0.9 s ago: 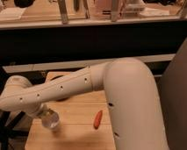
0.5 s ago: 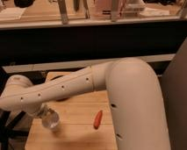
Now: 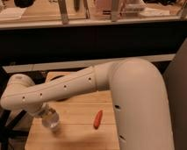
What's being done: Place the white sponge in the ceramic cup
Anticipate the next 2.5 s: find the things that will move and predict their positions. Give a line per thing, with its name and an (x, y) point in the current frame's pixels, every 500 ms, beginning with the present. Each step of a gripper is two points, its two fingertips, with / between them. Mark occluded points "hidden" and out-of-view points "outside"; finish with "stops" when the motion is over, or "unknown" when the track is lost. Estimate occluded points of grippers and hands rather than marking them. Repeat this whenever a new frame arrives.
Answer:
robot gripper: (51, 122)/(55, 117) (52, 122)/(55, 117) (52, 124)/(56, 118) (54, 128)/(56, 118) (55, 130)/(56, 119) (54, 127)/(56, 119)

